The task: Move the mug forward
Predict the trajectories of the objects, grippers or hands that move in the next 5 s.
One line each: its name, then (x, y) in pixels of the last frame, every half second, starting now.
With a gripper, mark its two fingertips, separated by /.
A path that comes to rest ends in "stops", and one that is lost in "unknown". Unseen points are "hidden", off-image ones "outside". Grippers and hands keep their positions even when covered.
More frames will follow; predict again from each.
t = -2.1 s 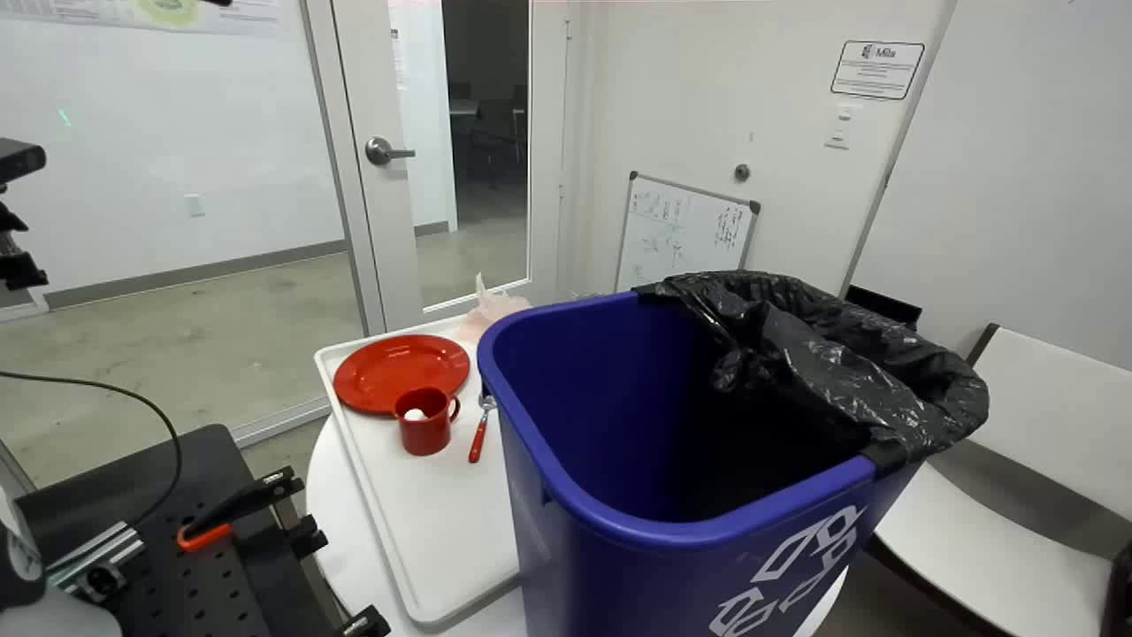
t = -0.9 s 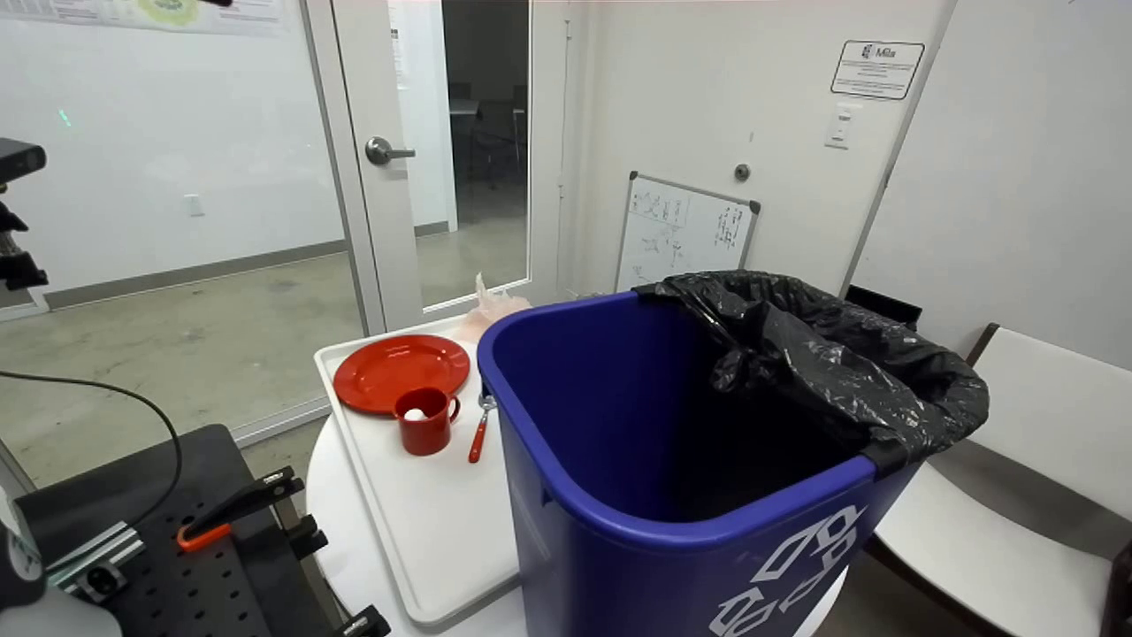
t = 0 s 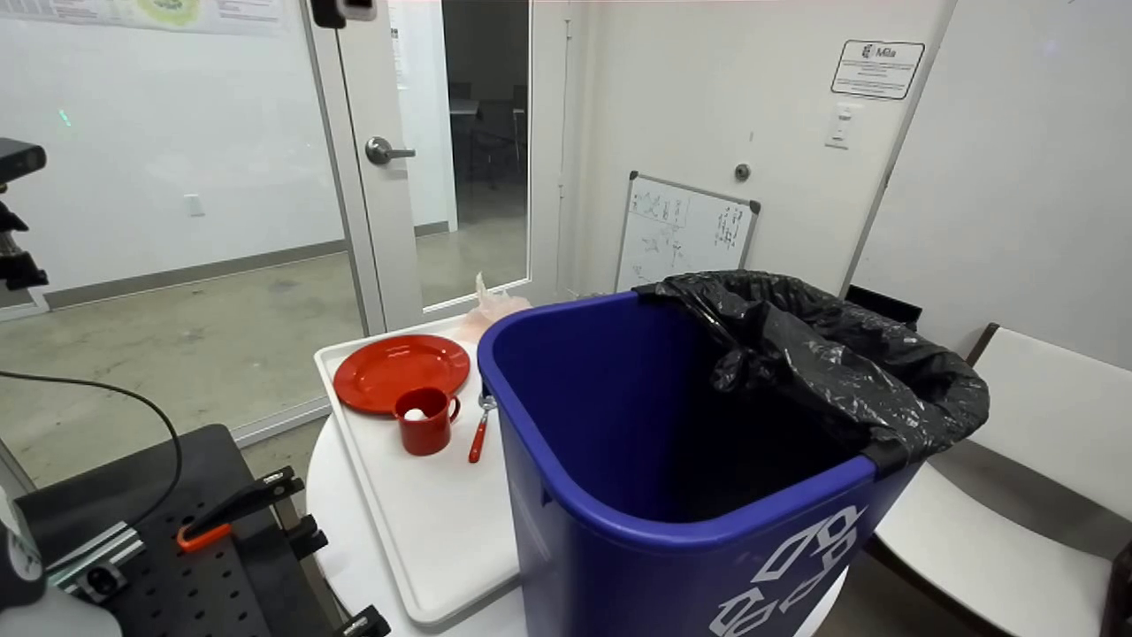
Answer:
gripper: (364, 17)/(339, 29) (422, 130)/(368, 123) (425, 155)/(368, 144) (434, 161)/(368, 155) (495, 224)/(421, 226) (529, 275)/(456, 277) (528, 269)/(458, 272) (526, 302)/(465, 302) (505, 324)/(447, 320) (476, 343)/(419, 335) (477, 343)/(420, 335)

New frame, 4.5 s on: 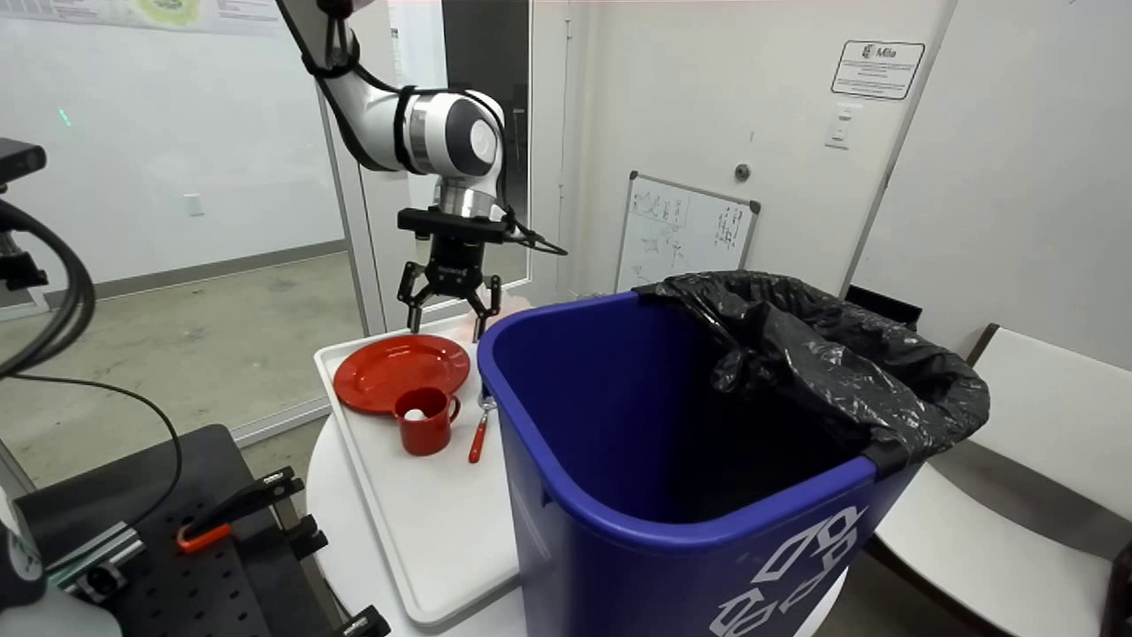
red mug with white ball inside: (424, 421) (424, 421) (424, 421) (424, 421) (424, 421) (424, 421) (423, 422) (421, 422) (417, 408) (409, 390) (403, 322)
gripper: (477, 343)/(420, 335) (476, 343)/(420, 336) (456, 384)/(402, 374) (452, 399)/(402, 387) (458, 398)/(412, 388) (464, 411)/(420, 400) (465, 423)/(428, 414) (449, 430)/(438, 427) (437, 425)/(433, 424) (433, 403)/(429, 402) (428, 336)/(424, 335)

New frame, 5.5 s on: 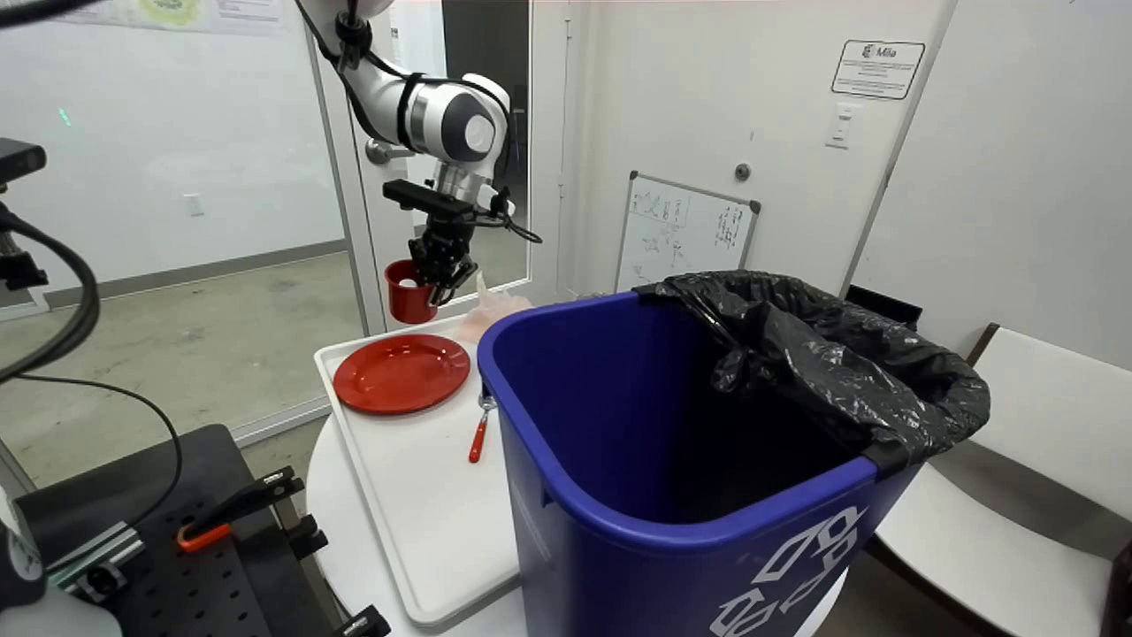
red mug with white ball inside: (414, 292) (426, 289) (447, 295) (468, 302) (490, 310) (511, 323) (525, 322) (529, 332) hidden hidden hidden
gripper: (434, 307)/(430, 306) (440, 306)/(437, 304) (463, 317)/(462, 315) (474, 312)/(473, 310) (484, 328)/(484, 325) (497, 339)/(499, 337) (512, 329)/(514, 327) (523, 333)/(525, 332) (504, 351)/(507, 349) (498, 354)/(507, 348) (494, 327)/(518, 309)

